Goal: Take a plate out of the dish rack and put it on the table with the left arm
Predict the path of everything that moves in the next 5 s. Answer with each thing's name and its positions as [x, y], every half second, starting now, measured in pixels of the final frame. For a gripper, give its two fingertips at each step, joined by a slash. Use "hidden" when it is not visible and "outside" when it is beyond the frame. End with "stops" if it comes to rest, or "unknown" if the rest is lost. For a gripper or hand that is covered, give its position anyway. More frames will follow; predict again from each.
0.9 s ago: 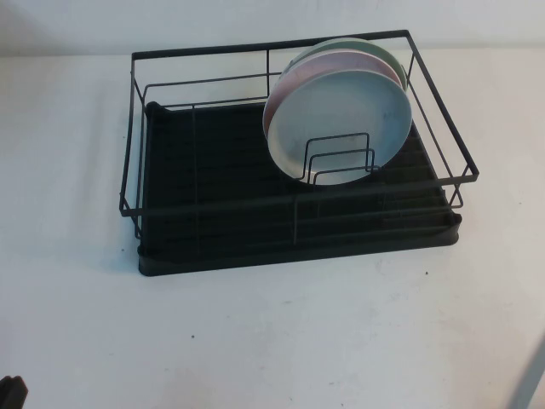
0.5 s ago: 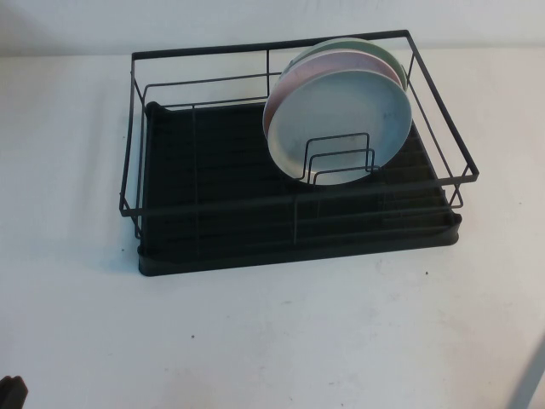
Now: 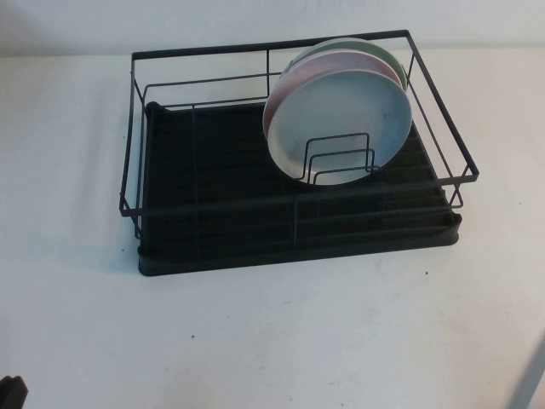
light blue plate: [340, 127] [340, 127] [340, 127] [340, 127] [340, 127] [340, 127] [340, 127] [340, 127] [347, 118] [369, 59] [311, 155]
robot's left gripper: [11, 394]/[11, 394] [17, 394]/[17, 394] outside [53, 365]/[53, 365] [84, 175]/[84, 175] [182, 67]/[206, 86] [305, 59]/[323, 88] [309, 71]/[327, 97] [322, 82]/[328, 90] [343, 18]/[347, 23] [275, 90]/[280, 94]

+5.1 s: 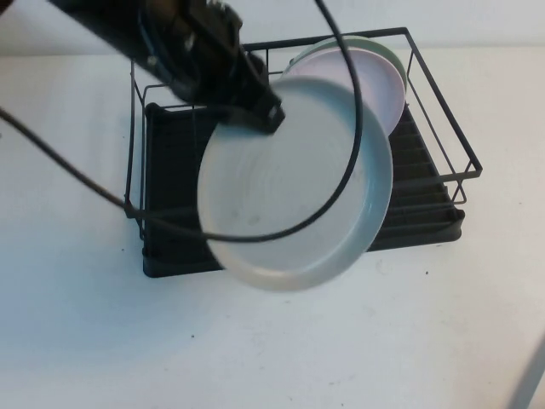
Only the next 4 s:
light blue plate: [295, 183] [291, 360] [275, 321] [271, 336] stops
robot's left gripper: [268, 113]/[274, 117] [250, 323]/[256, 324] [219, 298]/[228, 298] [190, 292]/[227, 298] [133, 235]/[134, 235] [110, 259]/[110, 259] [41, 333]/[41, 333] [5, 392]/[5, 392] [5, 393]/[5, 393]

